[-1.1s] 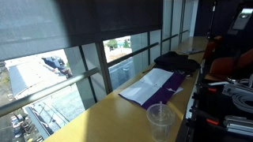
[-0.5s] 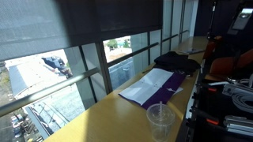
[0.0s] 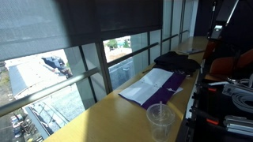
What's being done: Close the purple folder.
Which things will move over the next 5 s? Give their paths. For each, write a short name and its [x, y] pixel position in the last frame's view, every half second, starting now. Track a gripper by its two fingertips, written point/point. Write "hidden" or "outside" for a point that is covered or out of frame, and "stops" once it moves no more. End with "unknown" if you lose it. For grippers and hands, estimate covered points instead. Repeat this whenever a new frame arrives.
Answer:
purple folder with white pages: [155, 86] [155, 86] [155, 86] [155, 86] [155, 86] [155, 86] [153, 88] [152, 88] [153, 84] [160, 74] [161, 71]
gripper: [215, 37]/[213, 38] [194, 43]/[192, 44] [180, 54]/[178, 55] [172, 62]/[170, 64] [167, 64]/[164, 66] [164, 69]/[161, 71] [161, 71]/[159, 72] [157, 70]/[156, 71] [157, 65]/[157, 65] [156, 47]/[156, 47] [153, 44]/[153, 44]

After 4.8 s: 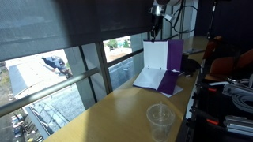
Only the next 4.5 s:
purple folder with white pages: [160, 67] [163, 76] [164, 75] [166, 73] [166, 75] [166, 77] [166, 79] [165, 84] [164, 88] [163, 89]
gripper: [153, 42]/[153, 42] [156, 51]/[156, 51] [157, 50]/[157, 50] [156, 49]/[156, 50] [155, 53]/[155, 53] [155, 55]/[154, 57] [154, 52]/[152, 56] [164, 50]/[159, 52] [173, 48]/[168, 49] [173, 43]/[168, 44]

